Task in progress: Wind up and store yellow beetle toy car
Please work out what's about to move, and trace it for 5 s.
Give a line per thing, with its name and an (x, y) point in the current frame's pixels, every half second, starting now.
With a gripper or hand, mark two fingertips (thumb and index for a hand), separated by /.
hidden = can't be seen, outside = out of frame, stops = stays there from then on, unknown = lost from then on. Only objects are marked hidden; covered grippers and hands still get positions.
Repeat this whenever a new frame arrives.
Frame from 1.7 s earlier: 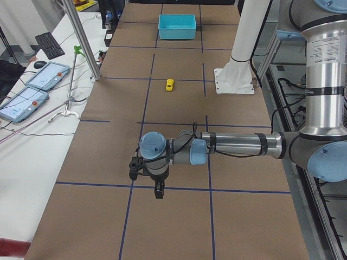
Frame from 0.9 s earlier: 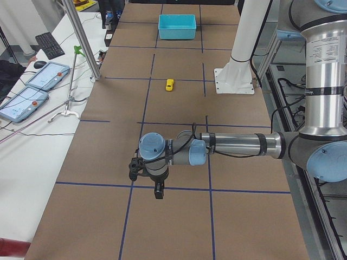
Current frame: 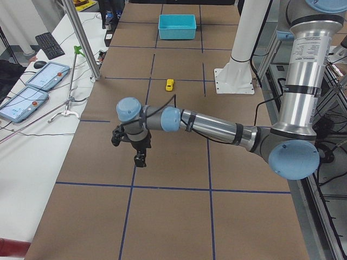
robot's left gripper: (144, 167)/(149, 150) (136, 113)/(146, 102) (145, 85)/(159, 81) (163, 79)/(176, 80) (164, 80)/(176, 82) (161, 81)/(173, 83) (161, 83)/(173, 84) (162, 83)/(174, 85) (166, 84)/(173, 85) (165, 82)/(171, 82) (165, 80)/(171, 80)

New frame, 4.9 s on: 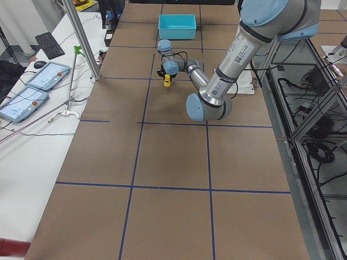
yellow beetle toy car: (167, 81) (167, 82) (168, 84) (168, 86) (168, 89) (167, 92) (167, 97) (167, 103) (167, 106) (168, 101) (168, 86)
robot's left gripper: (165, 80)/(171, 81) (166, 80)/(171, 80) (166, 82)/(171, 83) (166, 84)/(171, 85) (165, 87)/(171, 88) (164, 91)/(170, 92) (165, 93)/(171, 93) (165, 97)/(171, 97) (165, 112)/(171, 113) (161, 125)/(174, 128) (160, 126)/(174, 129)

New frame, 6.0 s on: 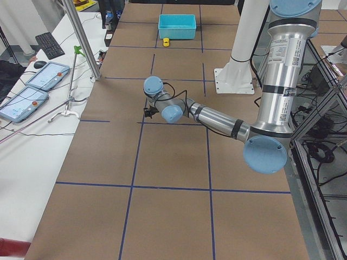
robot's left gripper: (152, 118)/(167, 114) (146, 128)/(160, 118) (140, 147)/(150, 133) (153, 178)/(158, 160) (161, 195)/(165, 175) (165, 200)/(168, 180) stops
robot's right gripper: (177, 5)/outside (173, 6)/(171, 1) (167, 12)/(163, 8) (172, 16)/(166, 12) (176, 16)/(170, 13) (177, 16)/(167, 14) (177, 26)/(167, 24) (174, 36)/(164, 35) (172, 41)/(162, 40) (172, 41)/(162, 41) (170, 44)/(161, 44)

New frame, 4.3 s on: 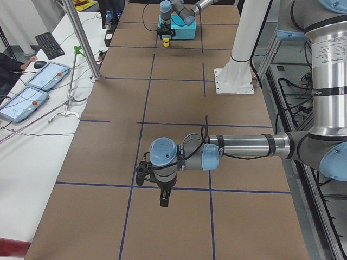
yellow beetle toy car: (166, 42) (166, 42) (166, 38) (167, 30) (167, 24) hidden hidden hidden hidden hidden hidden
human hand: (36, 61)/(38, 58) (36, 61)/(38, 58) (36, 61)/(38, 58) (36, 61)/(38, 58) (36, 61)/(38, 58) (36, 61)/(38, 58) (35, 61)/(38, 58) (33, 63)/(38, 59) (29, 66)/(37, 60) (34, 55)/(41, 49) (39, 44)/(45, 39)
robot's right gripper: (172, 41)/(162, 40) (171, 43)/(161, 42) (168, 45)/(162, 45) (167, 38)/(162, 38) (172, 23)/(167, 23) (179, 19)/(175, 19) (182, 21)/(174, 20) (178, 16)/(169, 15) (176, 4)/(169, 1) outside outside

